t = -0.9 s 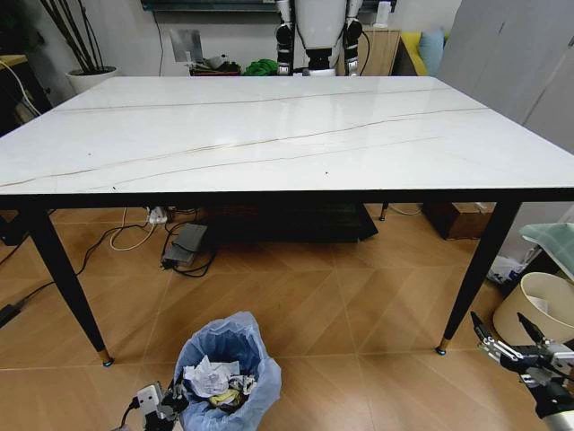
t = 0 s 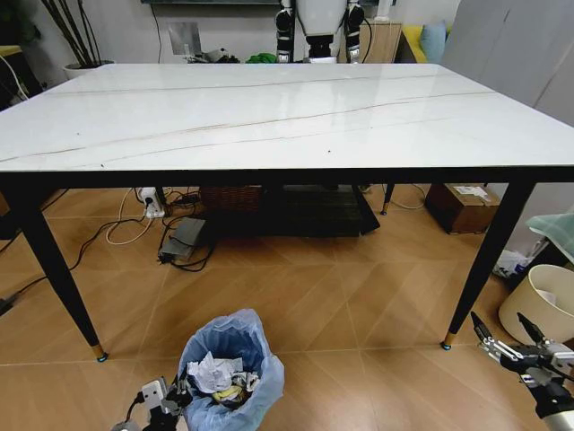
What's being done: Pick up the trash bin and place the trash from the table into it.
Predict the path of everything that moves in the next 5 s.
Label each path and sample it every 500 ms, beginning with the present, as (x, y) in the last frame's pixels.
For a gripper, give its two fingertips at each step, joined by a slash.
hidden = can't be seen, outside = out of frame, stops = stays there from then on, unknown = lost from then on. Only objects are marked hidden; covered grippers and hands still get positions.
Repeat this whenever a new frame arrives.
robot's left gripper: (189, 368)/(189, 368) (191, 365)/(191, 365) (192, 363)/(192, 363) (192, 365)/(193, 365) (191, 363)/(196, 361) (182, 364)/(204, 354) (162, 350)/(196, 340) (130, 326)/(172, 319) stops

